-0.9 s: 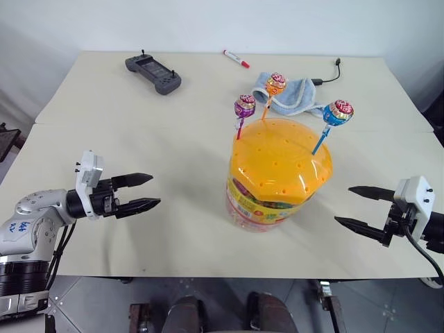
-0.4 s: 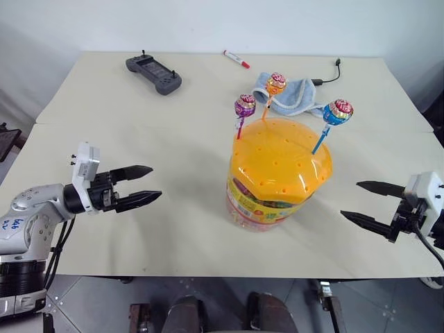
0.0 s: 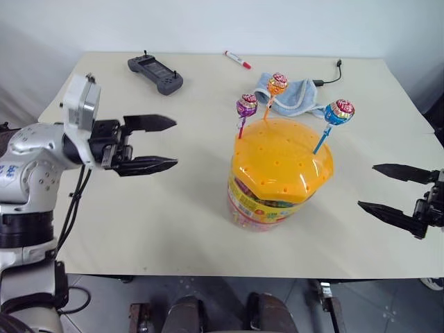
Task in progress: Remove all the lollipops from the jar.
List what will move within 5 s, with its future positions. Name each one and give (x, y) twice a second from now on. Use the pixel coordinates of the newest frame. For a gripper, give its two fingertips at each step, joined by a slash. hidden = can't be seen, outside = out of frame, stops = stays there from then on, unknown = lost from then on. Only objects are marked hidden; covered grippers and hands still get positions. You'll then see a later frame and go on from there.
purple lollipop: (245, 112) (245, 112) (245, 112) (250, 42) (142, 148) (121, 172) (112, 182) hidden hidden hidden (112, 182)
orange lollipop: (275, 90) (275, 90) (275, 90) (275, 90) (275, 90) (275, 90) (275, 90) (275, 90) (276, 84) (264, 67) (186, 109)
blue lollipop: (336, 119) (336, 119) (336, 119) (336, 119) (336, 119) (336, 119) (336, 119) (336, 119) (336, 119) (334, 119) (327, 117)
left gripper: (177, 123)/(178, 161) (232, 112)/(222, 153) (241, 117)/(247, 130) (250, 51)/(254, 57) (142, 151)/(144, 153) (132, 170)/(134, 173) (171, 129)/(179, 146) (239, 85)/(244, 115) (280, 77)/(282, 99) (268, 68)/(271, 73) (187, 109)/(189, 112)
right gripper: (372, 167)/(357, 202) (378, 157)/(367, 203) (386, 152)/(367, 197) (392, 147)/(373, 194) (390, 146)/(372, 189) (382, 142)/(365, 184) (385, 135)/(368, 178) (402, 133)/(380, 177) (421, 131)/(393, 176) (428, 127)/(398, 171) (422, 122)/(393, 165)

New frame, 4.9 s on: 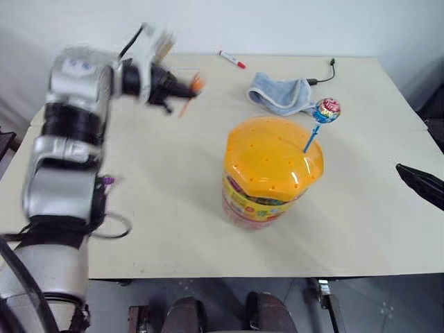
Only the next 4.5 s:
orange lollipop: (194, 90) (155, 184) (158, 182) (160, 179) stops
blue lollipop: (325, 117) (334, 117) (334, 117) (334, 117) (338, 109) (372, 82) (403, 104) (389, 127) (376, 149) (368, 162)
left gripper: (195, 91)/(197, 94) (155, 181)/(158, 185) (162, 153)/(160, 173) (168, 126)/(163, 162) (167, 126)/(161, 165) (165, 128)/(158, 167) (161, 128)/(155, 165) (160, 133)/(157, 167) (158, 137)/(159, 168) (156, 141)/(161, 166)
right gripper: (427, 121)/(396, 166) (402, 122)/(379, 163) (378, 112)/(357, 154) (355, 101)/(334, 145) (325, 101)/(314, 127) (344, 82)/(340, 89) (386, 106)/(382, 111) (378, 130)/(368, 145) (370, 154)/(355, 178) (353, 179)/(339, 212)

